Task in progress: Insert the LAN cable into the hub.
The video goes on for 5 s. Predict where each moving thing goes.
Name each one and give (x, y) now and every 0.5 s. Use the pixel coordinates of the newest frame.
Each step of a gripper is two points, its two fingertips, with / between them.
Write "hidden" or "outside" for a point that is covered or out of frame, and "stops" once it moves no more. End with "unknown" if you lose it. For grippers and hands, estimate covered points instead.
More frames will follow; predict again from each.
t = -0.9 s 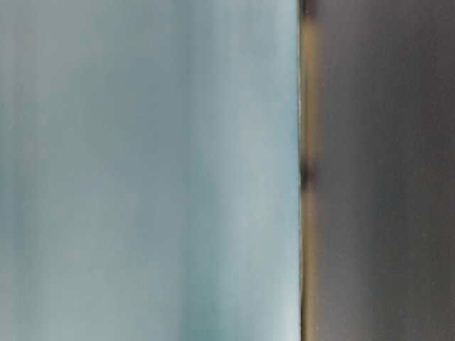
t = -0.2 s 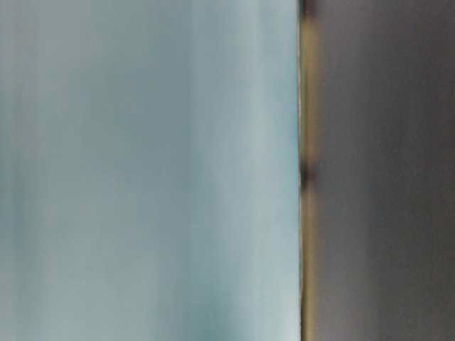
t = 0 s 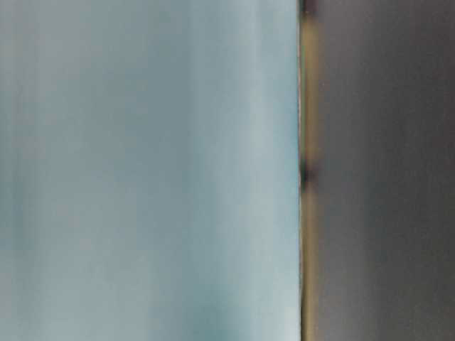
grey USB hub: hidden hidden hidden hidden hidden hidden hidden (332, 323) (332, 325) (332, 327) (322, 327)
left gripper: outside outside outside outside outside (446, 340)/(442, 328) (393, 340)/(382, 329) (340, 340)/(321, 330) (339, 340)/(320, 334) (339, 340)/(320, 338) (329, 340)/(309, 340)

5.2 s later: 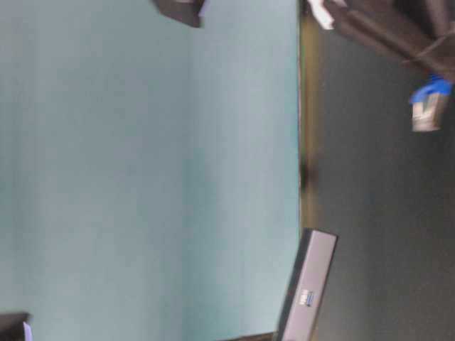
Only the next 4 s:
grey USB hub: (296, 323) (297, 304) (300, 296) (305, 287) (311, 278) (320, 269) (330, 258) (363, 260) (390, 290)
blue LAN cable: (437, 89) (392, 93) (386, 97) (401, 100) (411, 105) (416, 109) (420, 113) (408, 81) (431, 124)
left gripper: (302, 340)/(283, 339) (305, 332)/(285, 314) (308, 325)/(290, 305) (313, 315)/(294, 295) (319, 307)/(300, 286) (328, 294)/(309, 272) (340, 277)/(321, 256) (379, 274)/(354, 255) (407, 312)/(378, 288)
right gripper: (454, 75)/(449, 77) (388, 132)/(378, 131) (378, 146)/(368, 144) (392, 145)/(381, 143) (406, 141)/(394, 140) (416, 139)/(403, 137) (425, 137)/(412, 135) (414, 121)/(400, 120) (416, 29)/(384, 57)

